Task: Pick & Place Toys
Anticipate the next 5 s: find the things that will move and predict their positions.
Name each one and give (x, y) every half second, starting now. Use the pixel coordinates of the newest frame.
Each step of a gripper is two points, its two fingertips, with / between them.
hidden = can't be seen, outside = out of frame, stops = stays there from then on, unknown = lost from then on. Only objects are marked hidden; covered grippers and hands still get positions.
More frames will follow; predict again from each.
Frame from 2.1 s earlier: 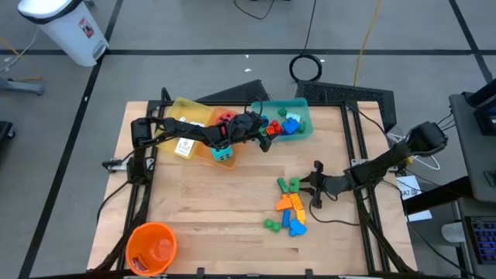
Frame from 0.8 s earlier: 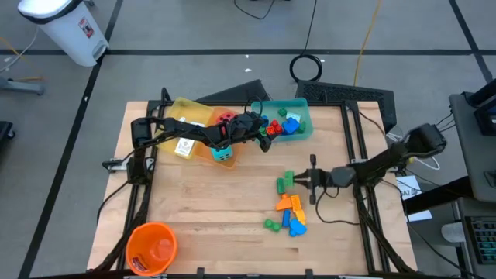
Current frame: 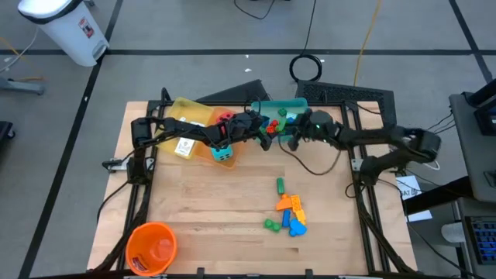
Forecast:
green notched block: (279, 128) (267, 130) stops
dark green narrow brick: (281, 185) (281, 185) (281, 185) (281, 185) (281, 185) (279, 187) (278, 188) (273, 192) (267, 188) (268, 186) (271, 179)
robot's left gripper: (269, 119)/(279, 132) (270, 121)/(279, 134) (277, 163)/(274, 181) (281, 171)/(276, 189) (282, 172)/(277, 190) (272, 143)/(275, 163) (269, 142)/(271, 163) stops
robot's right gripper: (282, 125)/(282, 125) (279, 122)/(284, 115) (289, 144)/(293, 132) (289, 152)/(291, 141) (288, 152)/(291, 140) (285, 183)/(283, 170) (285, 193)/(284, 182) (273, 196)/(269, 186) (269, 193)/(266, 184) (274, 188)/(271, 179) (274, 184)/(273, 182)

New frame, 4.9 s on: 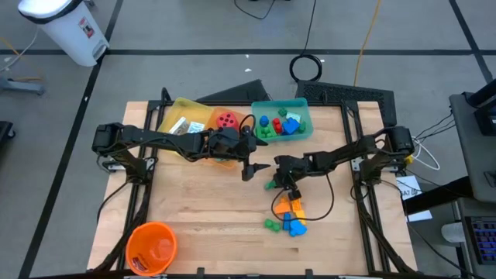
dark green narrow brick: (270, 184) (273, 158) (276, 132) (276, 116) (274, 116) stops
orange triangular block: (282, 206) (282, 206) (282, 206) (282, 206) (282, 206) (281, 206) (281, 203) (281, 196) hidden (266, 183) (258, 184)
robot's right gripper: (274, 185)/(272, 181) (276, 159)/(276, 155) (286, 117)/(288, 114) (285, 124)/(291, 112) (291, 189)/(288, 175) (282, 211)/(278, 196) (282, 214)/(277, 201) (283, 191)/(281, 182) (284, 183)/(283, 180) (285, 162)/(285, 162) (264, 182)/(262, 175)

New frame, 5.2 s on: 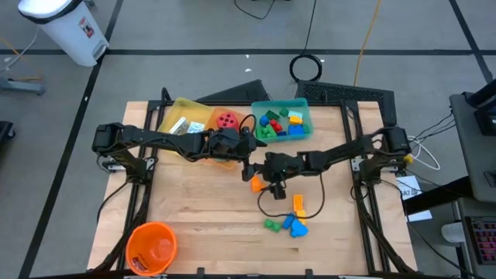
orange triangular block: (258, 184) (258, 184) (251, 183) (245, 183) (245, 187) (247, 191) (247, 193) (247, 194) (249, 189) (260, 167) (271, 145)
robot's left gripper: (267, 145)/(270, 165) (267, 145)/(269, 165) (266, 145)/(269, 165) (264, 148)/(267, 167) (243, 173)/(242, 192) (246, 186)/(243, 204) (249, 179)/(247, 197) (246, 180)/(243, 198) (247, 181)/(244, 197) (247, 180)/(246, 193) (267, 143)/(268, 158)
robot's right gripper: (260, 189)/(257, 175) (257, 192)/(253, 173) (256, 188)/(253, 177) (253, 184)/(252, 178) (267, 181)/(266, 175) (274, 180)/(273, 173) (276, 180)/(274, 173) (276, 180)/(274, 173) (276, 180)/(275, 173) (279, 180)/(277, 174) (291, 165)/(292, 158)

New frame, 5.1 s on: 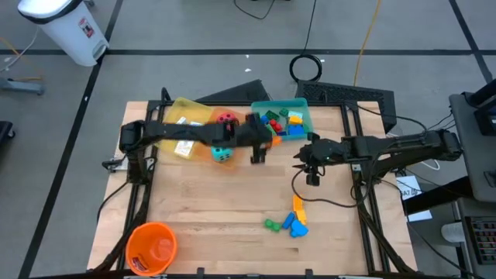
orange triangular block: (274, 140) (267, 110) (259, 113) (257, 119) stops
orange rectangular brick: (298, 202) (298, 202) (298, 202) (298, 202) (298, 202) (298, 202) (297, 201) (295, 197) (293, 192) (291, 189) (289, 190)
small yellow brick: (301, 217) (301, 217) (301, 217) (301, 217) (301, 217) (301, 217) (301, 216) (298, 210) (295, 205) (292, 200) (291, 202)
dark blue narrow brick: (288, 221) (288, 221) (288, 221) (288, 221) (288, 221) (288, 221) (287, 220) (283, 217) (279, 213) (276, 211) (276, 211)
light blue triangular block: (298, 229) (298, 229) (298, 229) (298, 229) (298, 229) (298, 229) (298, 229) (293, 228) (289, 227) stops
robot's left gripper: (268, 131)/(269, 146) (260, 100)/(268, 112) (257, 104)/(266, 118) (259, 133)/(259, 153) (224, 133)/(227, 152) (208, 136)/(211, 153) stops
robot's right gripper: (293, 165)/(294, 158) (295, 160)/(296, 153) (293, 160)/(294, 153) (295, 162)/(296, 155) (295, 162)/(295, 155) (293, 194)/(290, 188) (310, 233)/(303, 222) (298, 225)/(292, 214) (290, 192)/(288, 181) (295, 192)/(292, 182) (292, 194)/(289, 185)

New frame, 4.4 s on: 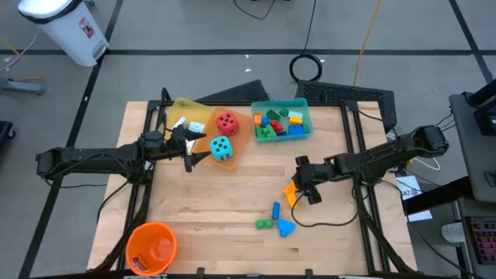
orange rectangular brick: (291, 188) (289, 190) (286, 179) (289, 143) (294, 113) stops
robot's right gripper: (295, 190)/(292, 180) (293, 194)/(289, 184) (289, 187)/(288, 183) (279, 143)/(281, 139) (294, 113)/(298, 110) (292, 117)/(300, 109) (279, 176)/(277, 163) (298, 224)/(292, 212) (301, 210)/(299, 198) (291, 203)/(289, 190) (285, 197)/(285, 190)

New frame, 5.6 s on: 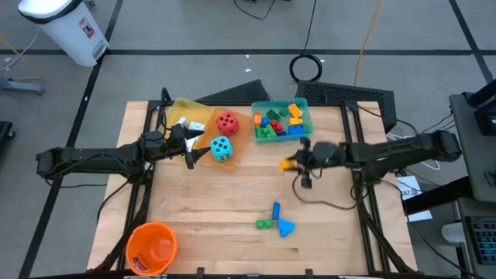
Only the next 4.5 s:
small yellow brick: (287, 164) (293, 125) (286, 124) (284, 122) (284, 122) (284, 122) (284, 122) (284, 122) (284, 122) hidden
dark blue narrow brick: (276, 211) (276, 211) (276, 211) (276, 211) (276, 211) (277, 212) (276, 211) (272, 182) (283, 134) (284, 121)
robot's right gripper: (284, 167)/(284, 163) (291, 125)/(293, 122) (283, 124)/(288, 117) (273, 154)/(274, 140) (279, 211)/(272, 198) (279, 216)/(271, 206) (278, 213)/(275, 209) (273, 186)/(272, 181) (282, 138)/(284, 133) (283, 123)/(285, 120)

